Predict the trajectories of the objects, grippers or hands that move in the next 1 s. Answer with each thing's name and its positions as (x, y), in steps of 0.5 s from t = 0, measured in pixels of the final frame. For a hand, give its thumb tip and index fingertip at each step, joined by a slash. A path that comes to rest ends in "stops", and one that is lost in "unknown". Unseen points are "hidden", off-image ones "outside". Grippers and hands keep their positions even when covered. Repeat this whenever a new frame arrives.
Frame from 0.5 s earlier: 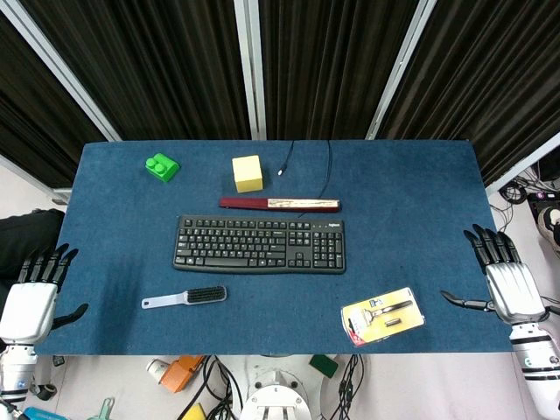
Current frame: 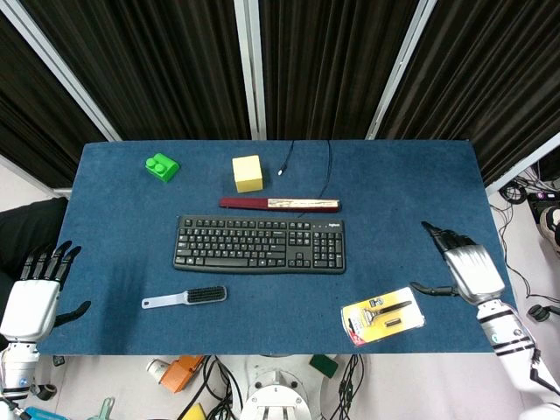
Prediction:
right robot hand: (411, 283)/(423, 222) (363, 269)/(355, 224) (338, 262)/(322, 231)

